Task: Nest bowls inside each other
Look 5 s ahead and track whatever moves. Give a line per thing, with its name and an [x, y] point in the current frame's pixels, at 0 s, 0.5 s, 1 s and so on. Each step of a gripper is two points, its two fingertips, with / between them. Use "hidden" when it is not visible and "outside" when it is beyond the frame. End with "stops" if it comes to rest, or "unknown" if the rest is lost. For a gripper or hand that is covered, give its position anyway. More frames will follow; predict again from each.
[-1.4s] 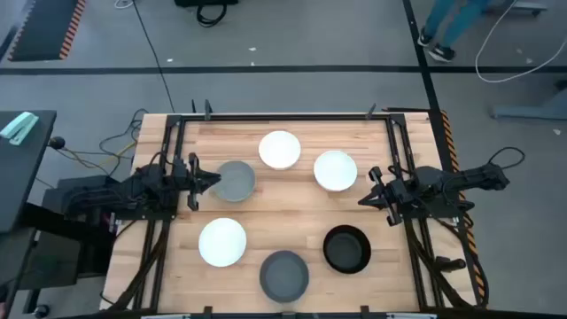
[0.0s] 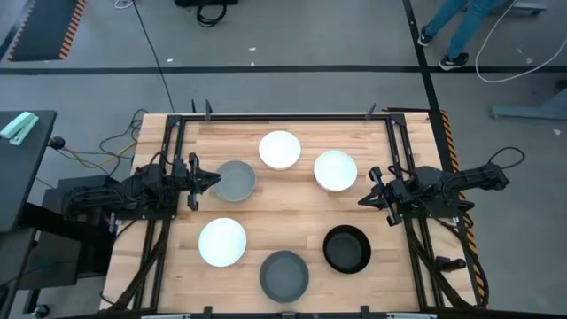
robot's right gripper: [358, 203]/[357, 202] [358, 203]/[357, 202] [358, 203]/[357, 202] [358, 203]/[357, 202] [358, 203]/[357, 202] [359, 202]/[358, 201] [363, 181]/[363, 180] [372, 151]/[372, 150] [373, 147]/[376, 145] [369, 153]/[373, 151] [363, 152]/[366, 150]

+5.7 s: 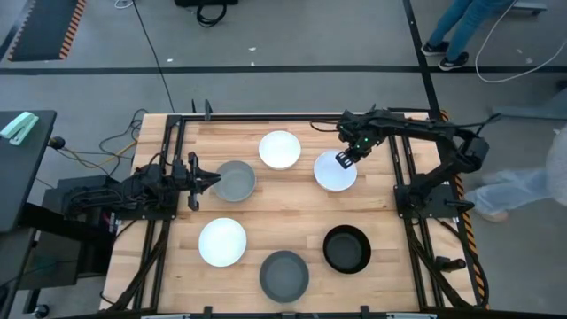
pale blue bowl: [335, 171] [335, 171] [334, 170] [334, 171] [334, 178] [347, 222] [348, 245] stops
robot's right gripper: [351, 161]/[354, 159] [352, 166]/[355, 165] [347, 165]/[348, 164] [345, 158]/[345, 158] [346, 166]/[347, 166] [361, 206]/[361, 206] [361, 230]/[361, 230] stops

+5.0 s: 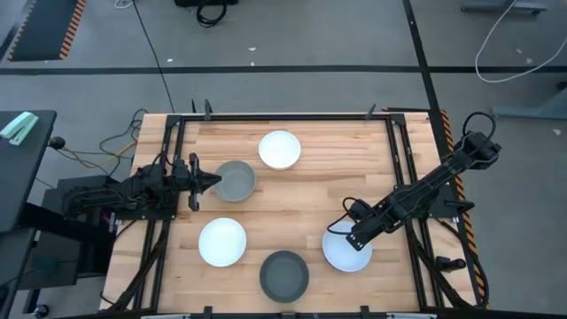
robot's left gripper: [221, 177]/[221, 179] [221, 177]/[221, 179] [222, 178]/[222, 179] [222, 178]/[222, 179] [222, 178]/[222, 179] [221, 177]/[221, 179] [219, 168]/[219, 169] [215, 164]/[216, 165] [221, 166]/[224, 169] stops
robot's right gripper: [359, 233]/[361, 231] [360, 234]/[363, 231] [364, 224]/[368, 221] [364, 221]/[365, 221] [363, 227]/[363, 227] [361, 224]/[362, 223] [355, 213]/[356, 212] [355, 213]/[355, 212] [354, 211]/[355, 210] stops

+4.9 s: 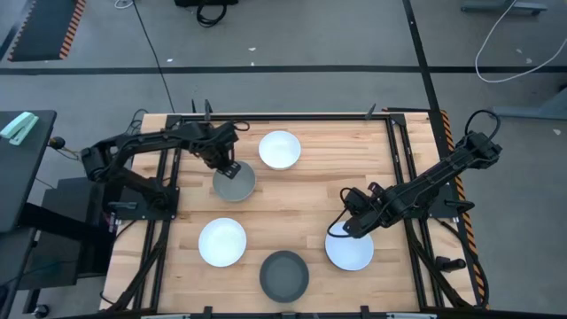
light gray bowl: [234, 181] [231, 179] [231, 179] [231, 179] [231, 179] [232, 179] [234, 179] [244, 168] [263, 135] [276, 139] [279, 145]
robot's left gripper: [223, 168]/[227, 171] [222, 167]/[227, 171] [218, 160]/[225, 164] [216, 159]/[222, 163] [217, 164]/[223, 168] [217, 167]/[222, 170] [220, 169]/[220, 169] [230, 157]/[230, 157] [249, 123]/[249, 123] [263, 128]/[263, 128] [266, 136]/[266, 136]

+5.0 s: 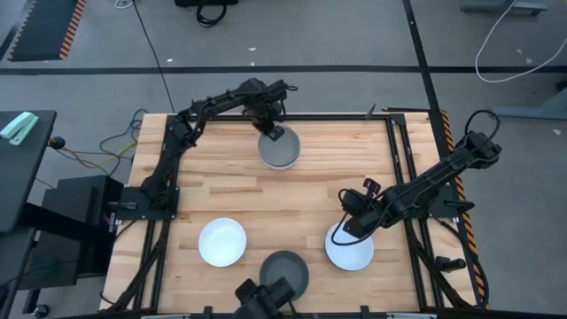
light gray bowl: [279, 145] [279, 154] [281, 157] stops
white bowl: [280, 150] [280, 157] [281, 160] stops
robot's left gripper: [266, 136]/[266, 136] [268, 144]/[269, 144] [269, 147]/[271, 149] [275, 140]/[278, 143] [265, 153]/[267, 157] [268, 162]/[270, 166] [267, 161]/[268, 165] [266, 162]/[268, 166] [266, 161]/[267, 165] [259, 164]/[260, 167] [248, 157]/[250, 160]
robot's right gripper: [347, 205]/[348, 204] [347, 205]/[348, 205] [347, 205]/[348, 205] [348, 208]/[348, 207] [355, 223]/[355, 222] [365, 230]/[365, 229] [365, 233]/[368, 228] [366, 234]/[370, 228] [362, 239]/[365, 233] [360, 231]/[360, 230] [354, 223]/[355, 223]

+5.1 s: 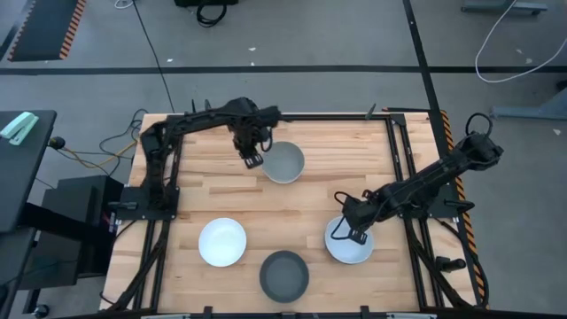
pale blue bowl: [349, 238] [335, 214] [317, 163] [296, 146] [285, 150] [287, 168] [289, 188] stops
black bowl: hidden hidden hidden hidden hidden [287, 170] [289, 190] stops
light gray bowl: [283, 161] [283, 161] [283, 161] [283, 161] [283, 162] [287, 171] [289, 191] stops
white bowl: [283, 164] [283, 164] [283, 164] [283, 164] [283, 165] [287, 172] [289, 192] stops
robot's left gripper: [244, 155]/[246, 158] [227, 144]/[229, 147] [218, 146]/[220, 148] [216, 144]/[218, 146] [216, 144]/[218, 146] [216, 144]/[218, 146] [216, 144]/[218, 146] [217, 143]/[219, 145] stops
robot's right gripper: [353, 221]/[353, 220] [339, 194]/[339, 193] [325, 145]/[325, 145] [303, 130]/[303, 130] [292, 137]/[292, 136] [292, 154]/[292, 154] [290, 174]/[290, 173] [296, 172]/[296, 172] [294, 171]/[295, 166] [282, 187]/[282, 183] [270, 191]/[270, 191]

